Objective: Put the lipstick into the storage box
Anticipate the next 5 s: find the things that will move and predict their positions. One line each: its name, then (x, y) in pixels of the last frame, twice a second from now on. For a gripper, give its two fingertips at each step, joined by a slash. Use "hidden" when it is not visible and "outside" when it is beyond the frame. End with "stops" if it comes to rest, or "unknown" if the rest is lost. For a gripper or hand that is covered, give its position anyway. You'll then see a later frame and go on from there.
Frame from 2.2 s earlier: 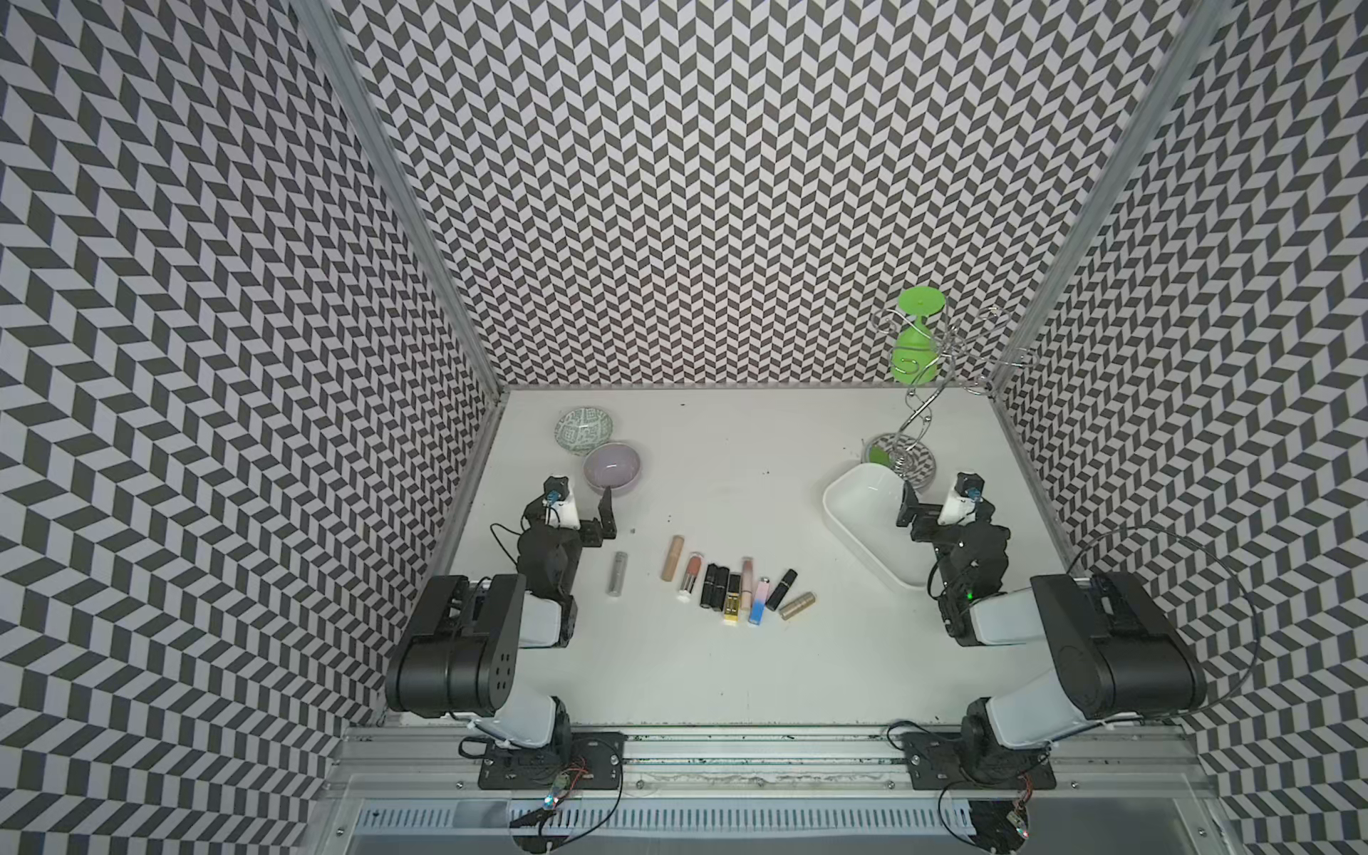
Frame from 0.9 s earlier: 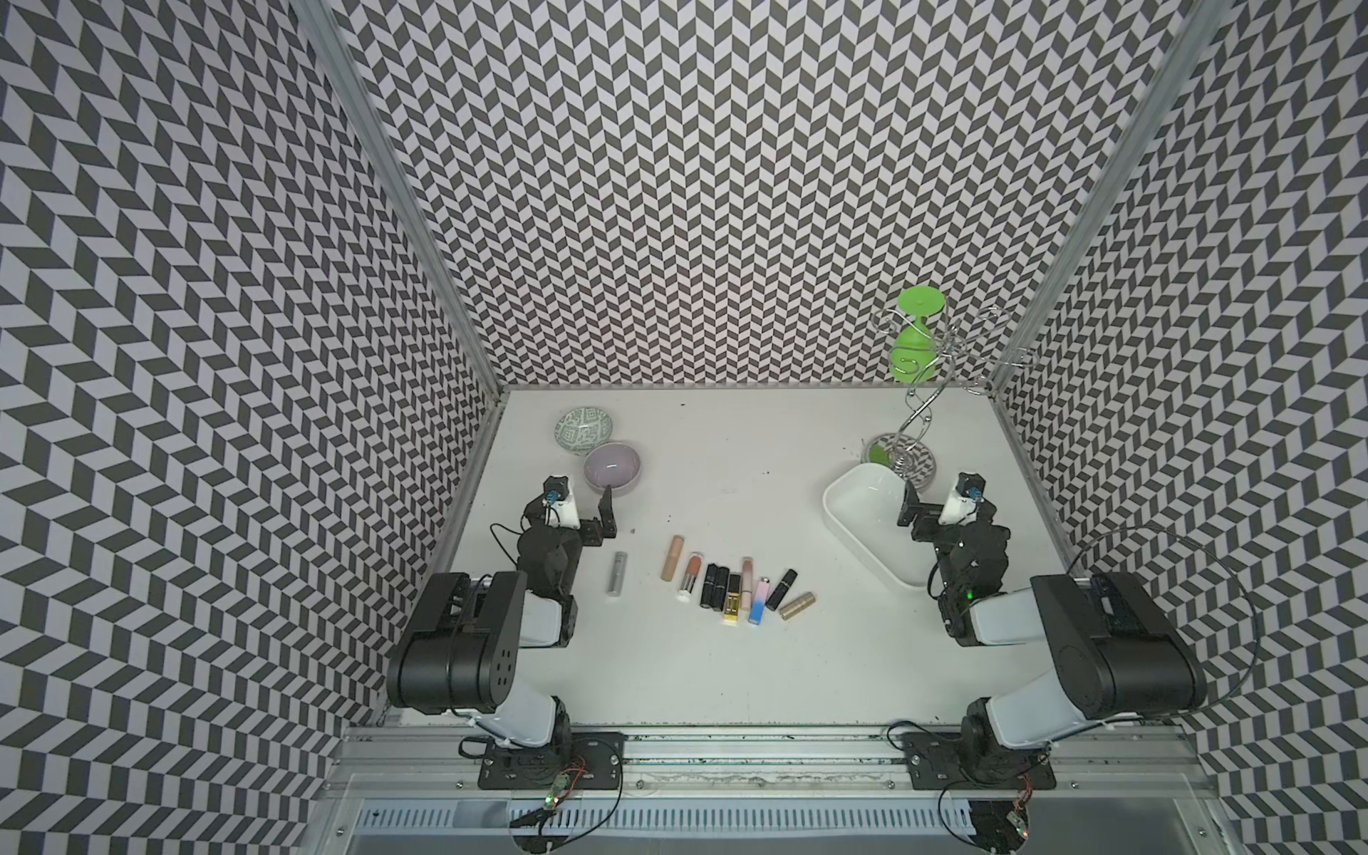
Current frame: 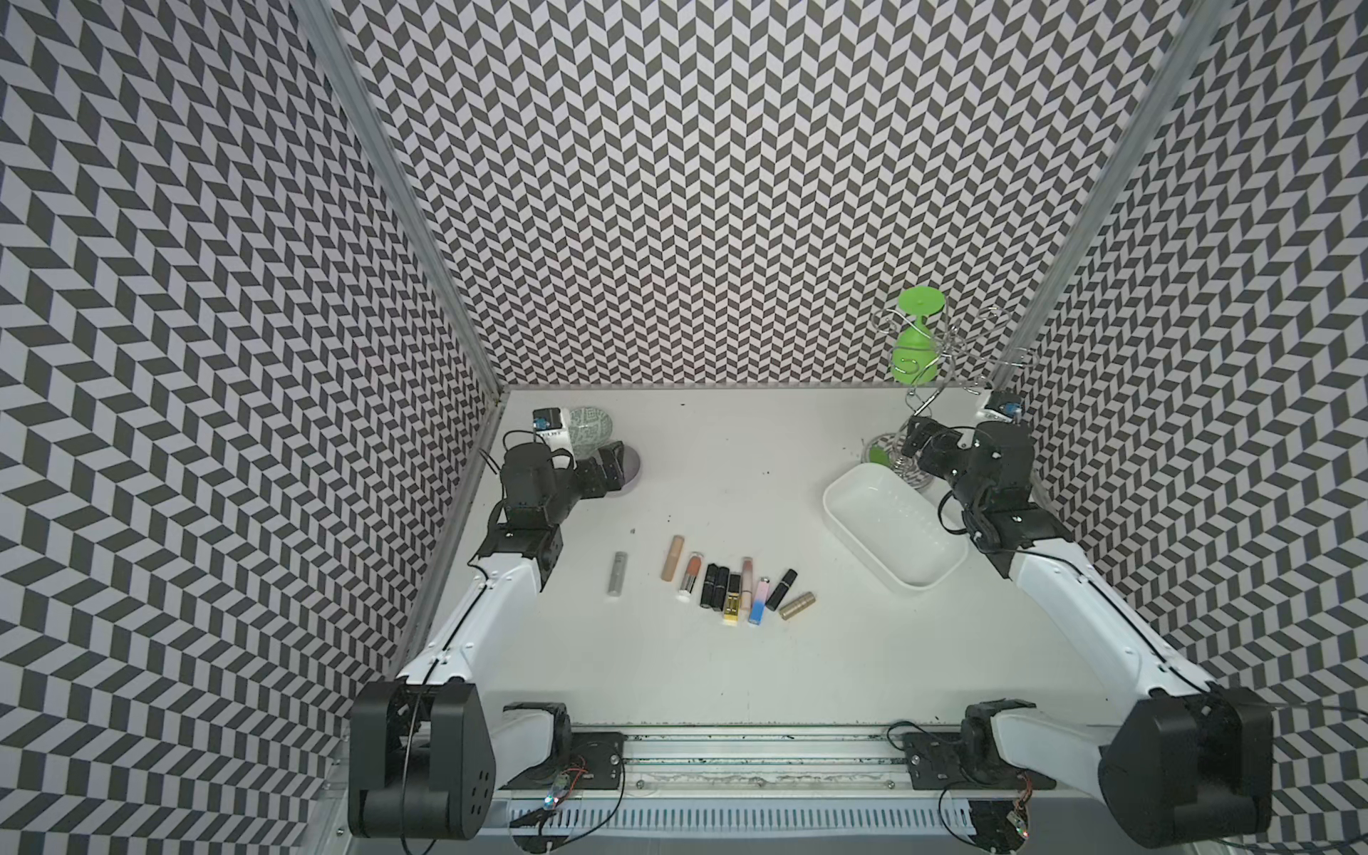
white storage box: (893, 528) (893, 528) (893, 528) (893, 528) (893, 528) (853, 522) (801, 516) (750, 509) stops
robot's left gripper: (573, 451)/(623, 445) (670, 516)/(708, 523) (669, 539)/(705, 541) (668, 539)/(704, 540) (664, 542)/(700, 540) (663, 545)/(699, 541) stops
robot's right gripper: (912, 419)/(962, 441) (925, 493)/(973, 531) (928, 549)/(965, 589) (923, 565)/(947, 592) (929, 570)/(940, 581) (933, 565)/(937, 568) (855, 511)/(859, 513) (811, 520)/(815, 521) (804, 510)/(808, 511) (805, 509)/(809, 510) (800, 500)/(830, 506)

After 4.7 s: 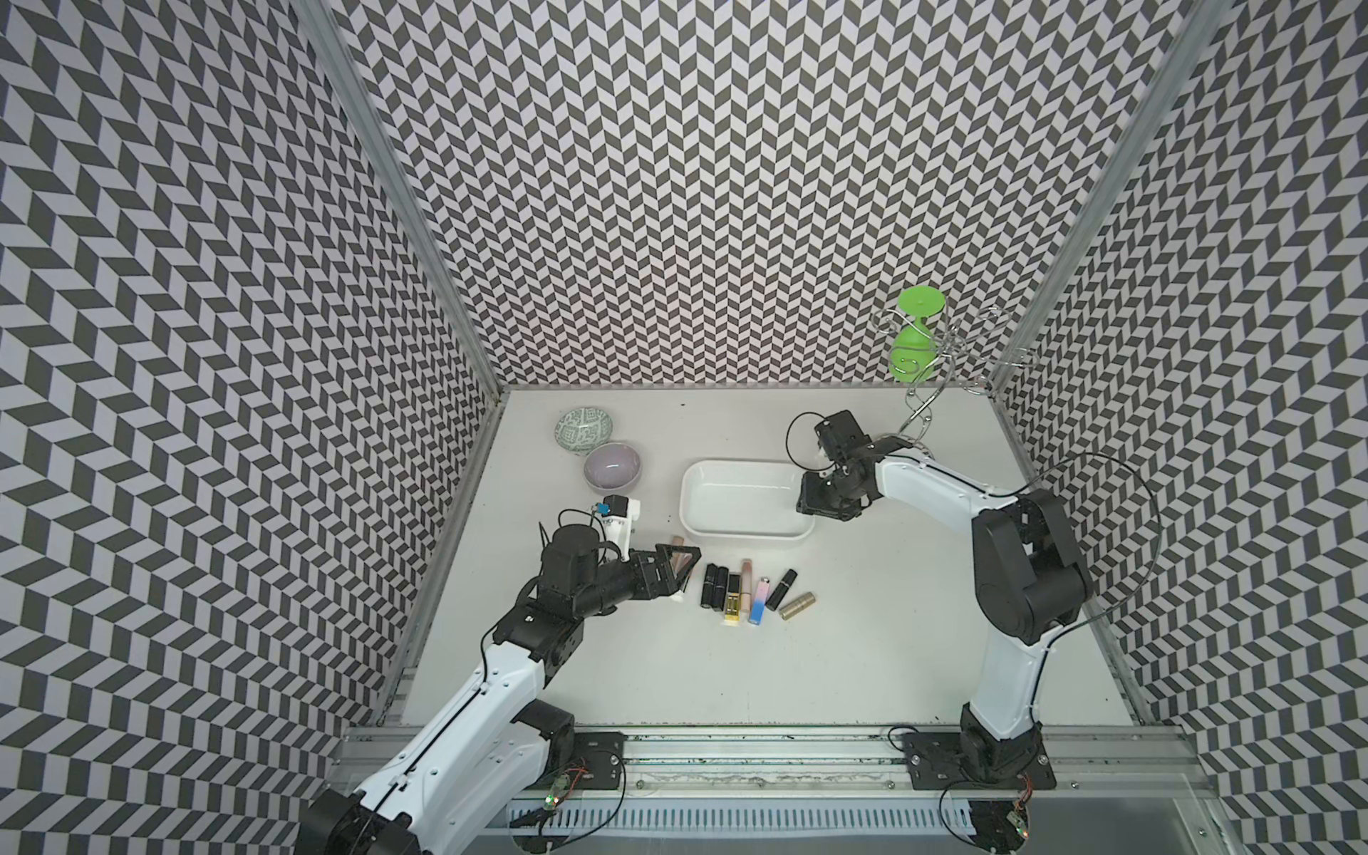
gold lipstick: (797, 605) (797, 605) (797, 605) (797, 605) (797, 605) (797, 605) (797, 605) (797, 605) (797, 604) (803, 595) (804, 551)
robot's left gripper: (664, 556)/(699, 553) (662, 554)/(698, 552) (674, 566)/(709, 568) (670, 562)/(707, 566) (666, 550)/(705, 561) (666, 544)/(705, 559) (667, 543)/(707, 561) (668, 544)/(710, 565) (669, 545)/(710, 567) (668, 545)/(710, 566) (670, 527)/(713, 549)
robot's right gripper: (797, 507)/(818, 511) (812, 499)/(844, 508) (812, 568)/(843, 573) (793, 585)/(808, 551) (822, 623)/(823, 582) (806, 624)/(802, 584) (804, 624)/(801, 585) (799, 618)/(797, 583) (800, 617)/(799, 598) (805, 613)/(805, 601) (796, 562)/(800, 550)

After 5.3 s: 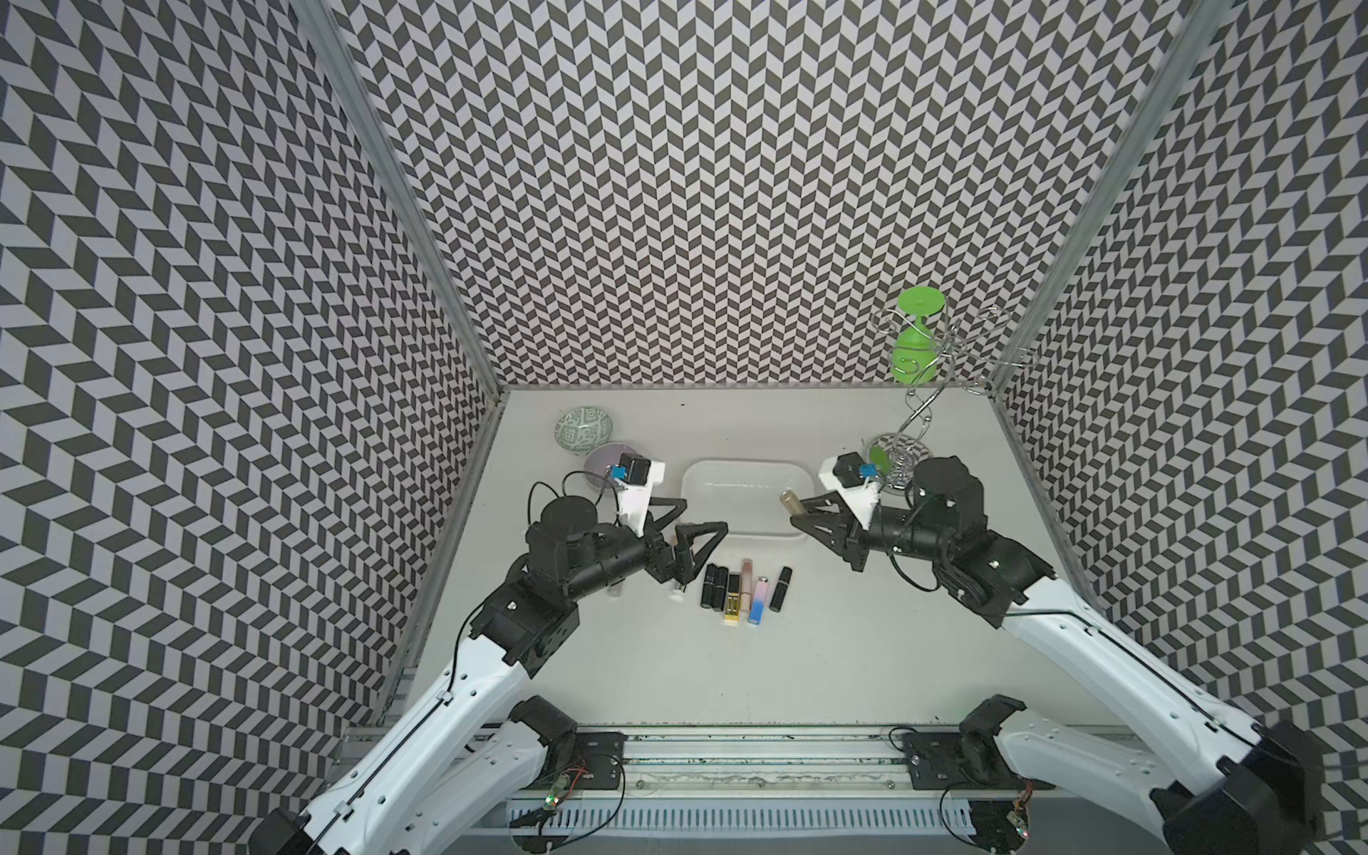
gold lipstick: (797, 511) (784, 495) (774, 484) (773, 483) (771, 482) (760, 467) (727, 468) (710, 489) stops
robot's left gripper: (687, 503)/(726, 527) (737, 475)/(760, 505) (759, 469)/(772, 492) (768, 460)/(774, 473) (775, 467)/(778, 472) (762, 453)/(765, 456) (728, 453)/(737, 454) (710, 482)/(720, 484) stops
robot's right gripper: (792, 520)/(797, 508) (786, 494)/(788, 486) (771, 492)/(770, 485) (766, 494)/(766, 488) (762, 494)/(761, 488) (764, 495)/(766, 471) (797, 463)/(827, 445) (798, 477)/(831, 462) (797, 486)/(830, 472) (792, 497)/(829, 488) (793, 500)/(829, 492)

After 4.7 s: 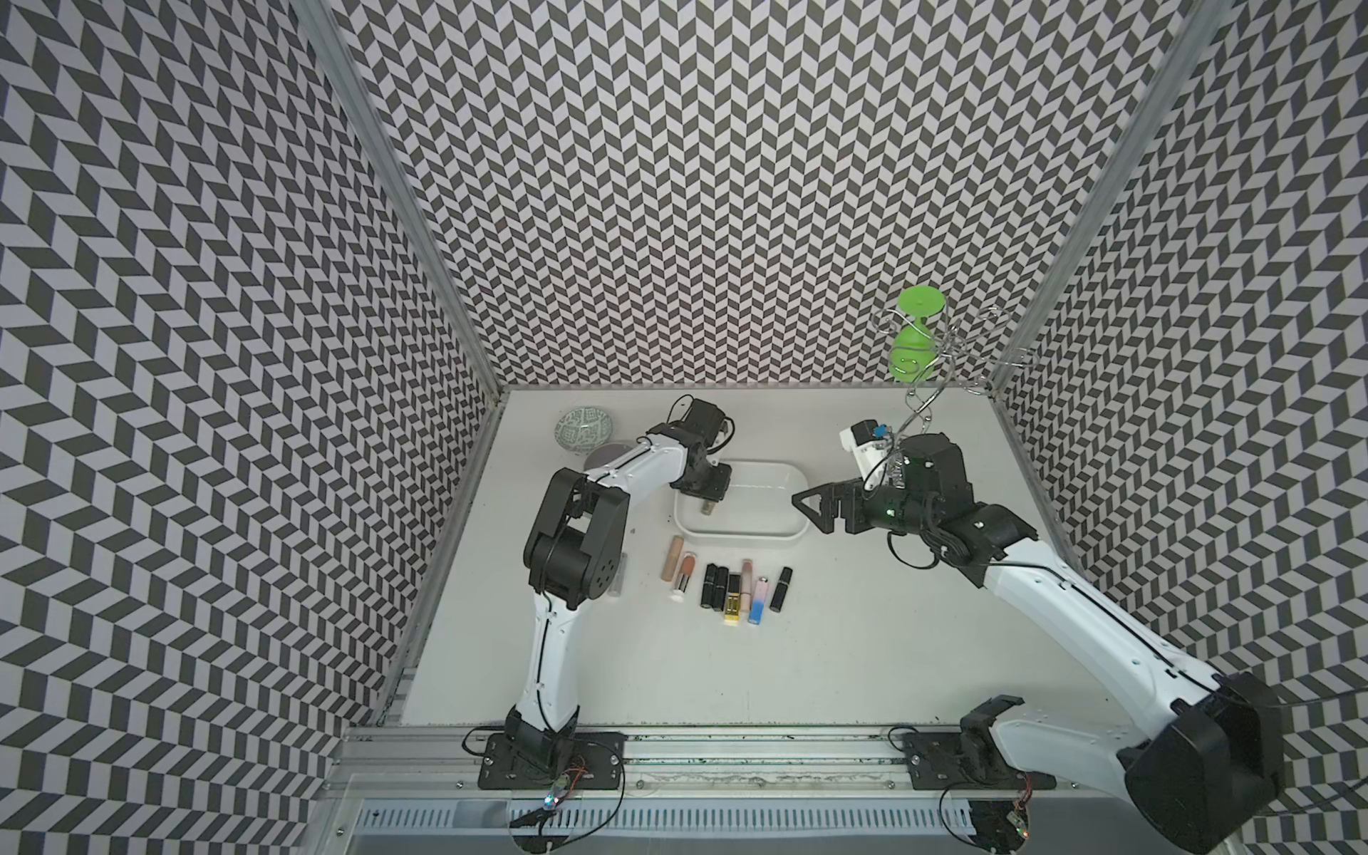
black lipstick: (780, 588) (780, 588) (780, 588) (780, 588) (781, 588) (782, 590) (789, 590) (793, 590) (777, 564) (760, 508) (747, 499)
robot's left gripper: (707, 488)/(721, 492) (710, 485)/(727, 489) (714, 452)/(736, 454) (697, 528)/(718, 529) (694, 533)/(715, 534) (688, 539)/(710, 539) (684, 542)/(706, 541) (684, 543)/(706, 542) (678, 538)/(699, 537) (676, 517)/(697, 516) (665, 526)/(693, 524)
robot's right gripper: (792, 500)/(830, 491) (794, 502)/(830, 496) (780, 556)/(820, 557) (783, 569)/(815, 574) (780, 579)/(808, 585) (774, 589)/(801, 593) (777, 587)/(794, 587) (783, 589)/(794, 588) (764, 570)/(775, 569) (744, 487)/(753, 489) (738, 497)/(746, 500)

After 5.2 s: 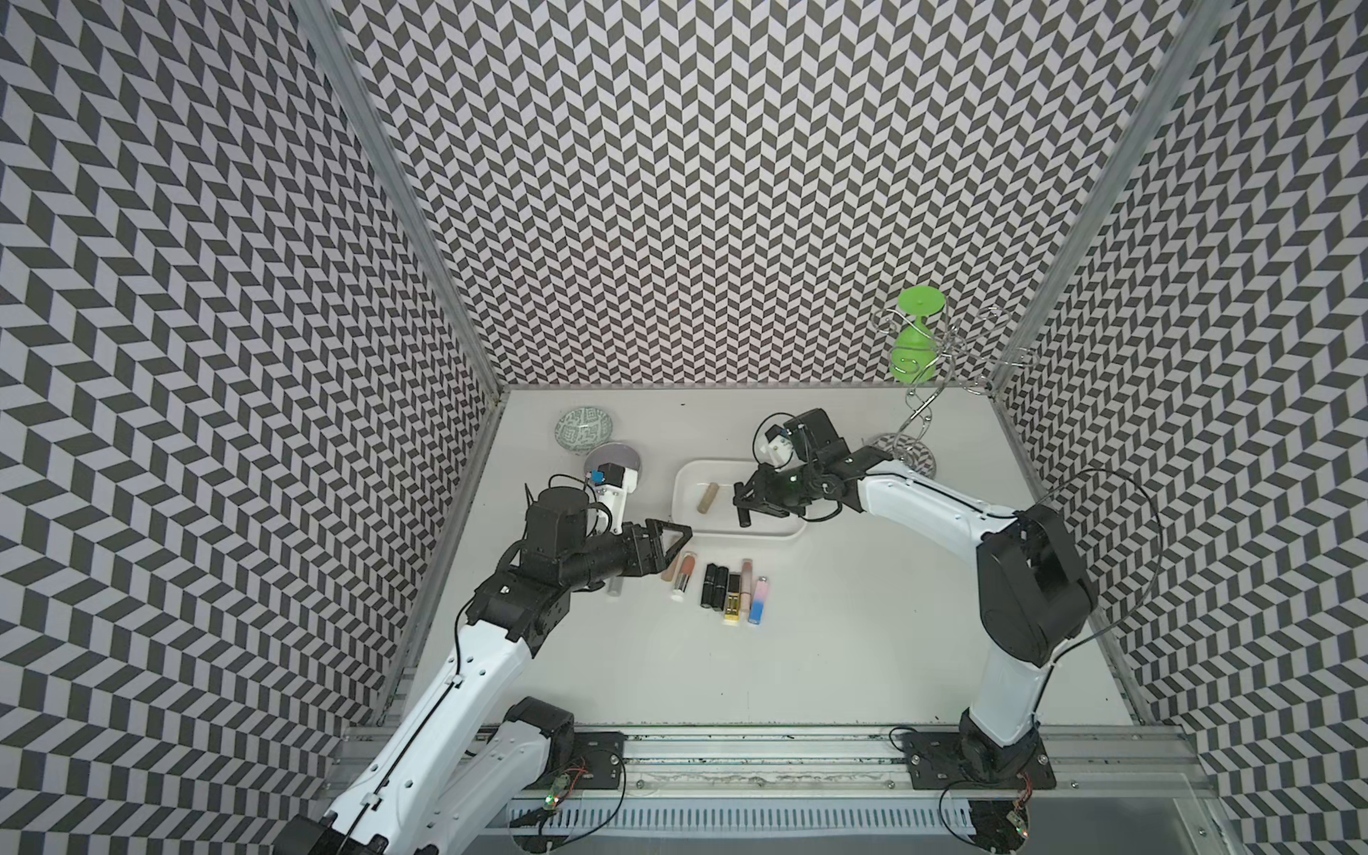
black lipstick: (742, 504) (733, 502) (723, 503) (709, 504) stops
silver lipstick: (618, 573) (618, 573) (618, 573) (618, 573) (618, 573) (618, 573) (618, 573) (618, 573) (617, 575) (619, 571) (636, 546)
robot's left gripper: (661, 534)/(690, 532) (659, 544)/(689, 542) (656, 547)/(687, 546) (655, 551)/(686, 549) (655, 551)/(687, 549) (620, 553)/(669, 543) (605, 546)/(654, 535) (597, 558)/(634, 551) (606, 560)/(627, 557) (611, 559)/(624, 557) (634, 526)/(645, 522)
robot's right gripper: (734, 501)/(743, 504) (723, 496)/(732, 499) (720, 501)/(728, 504) (709, 496)/(725, 503) (705, 494)/(721, 501) (718, 455)/(737, 459) (756, 484)/(777, 486) (763, 484)/(785, 486) (762, 482)/(783, 485) (767, 485)/(788, 488) (753, 486)/(780, 487)

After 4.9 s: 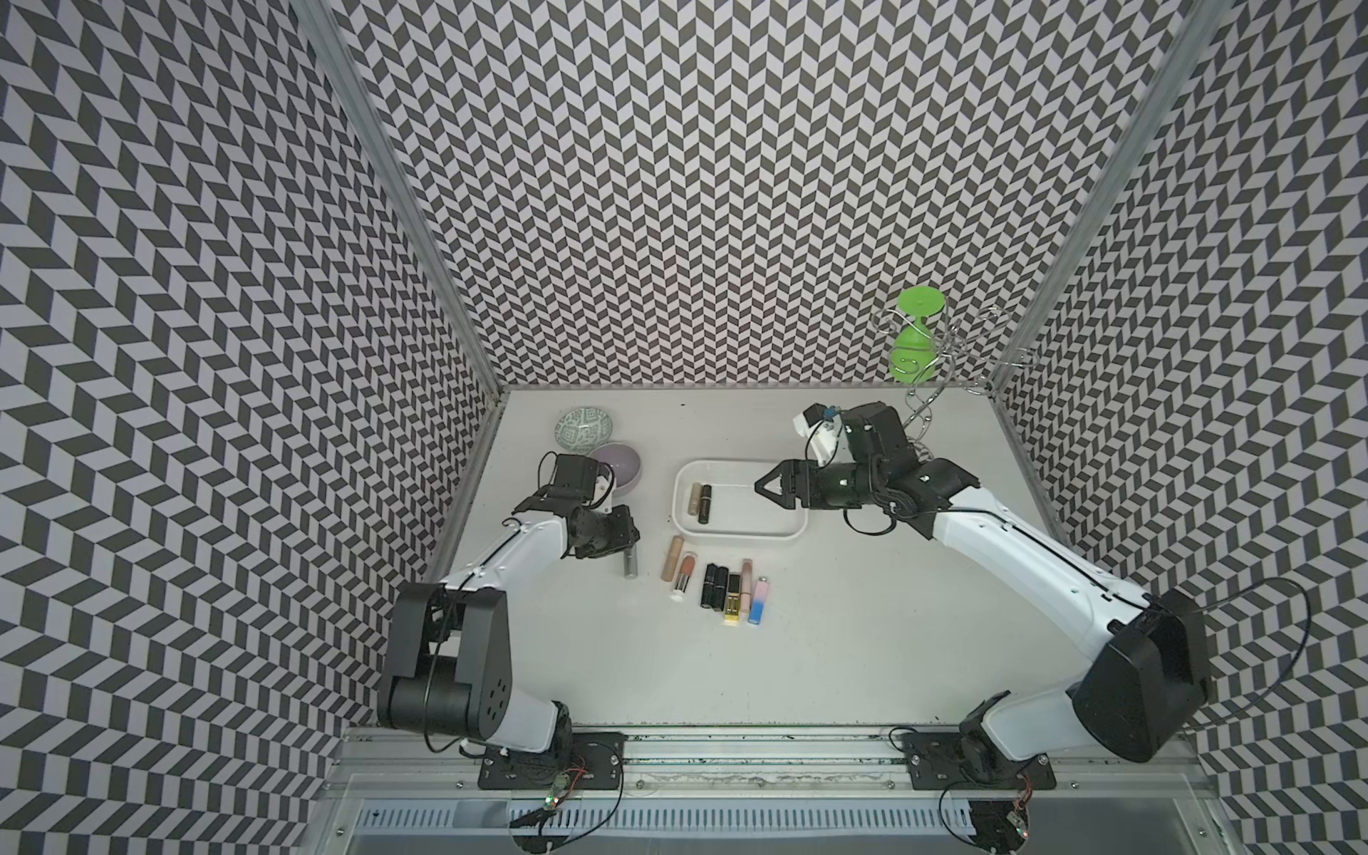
silver lipstick: (631, 556) (658, 509) (699, 504) (710, 501) (720, 499) (726, 498) (728, 495) (733, 481) (735, 488) (726, 494) (722, 498)
robot's left gripper: (627, 540)/(639, 536) (657, 490)/(665, 484) (711, 476)/(716, 472) (726, 470)/(731, 466) (727, 471)/(732, 467) (730, 471)/(735, 468) (728, 473)/(738, 465) (679, 471)/(710, 458) (645, 507)/(690, 498) (642, 528)/(688, 523) (646, 537)/(693, 535)
robot's right gripper: (756, 486)/(786, 488) (743, 493)/(757, 492) (732, 511)/(740, 508) (719, 517)/(726, 514) (716, 509)/(723, 508) (714, 503)/(718, 503) (714, 503)/(717, 503) (721, 487)/(727, 487) (725, 494)/(736, 495) (716, 495)/(727, 496) (711, 500)/(722, 501)

